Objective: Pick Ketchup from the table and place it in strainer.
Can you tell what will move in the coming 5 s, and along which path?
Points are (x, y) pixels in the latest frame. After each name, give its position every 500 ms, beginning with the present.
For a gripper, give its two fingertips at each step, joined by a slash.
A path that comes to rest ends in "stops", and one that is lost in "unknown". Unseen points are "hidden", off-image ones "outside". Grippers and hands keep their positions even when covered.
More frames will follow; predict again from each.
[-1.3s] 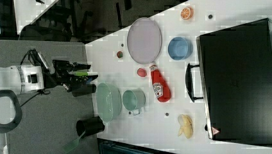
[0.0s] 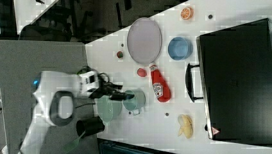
red ketchup bottle: (160, 84) (160, 84) (160, 84) (158, 83) (155, 81) (144, 82) (120, 86) (97, 91) (91, 92) (97, 96) (103, 99)
black robot gripper: (123, 87)/(134, 96) (136, 87)/(146, 92) (149, 86)/(157, 89) (155, 87)/(162, 87) (156, 87)/(162, 88) (148, 89)/(154, 90) (123, 95)/(130, 95) (101, 99)/(108, 100) (94, 102)/(101, 101) (99, 105)/(105, 104) (103, 108)/(108, 107)

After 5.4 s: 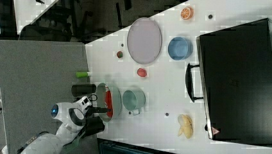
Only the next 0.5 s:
black robot gripper: (107, 110)/(111, 110) (93, 105)/(99, 101)

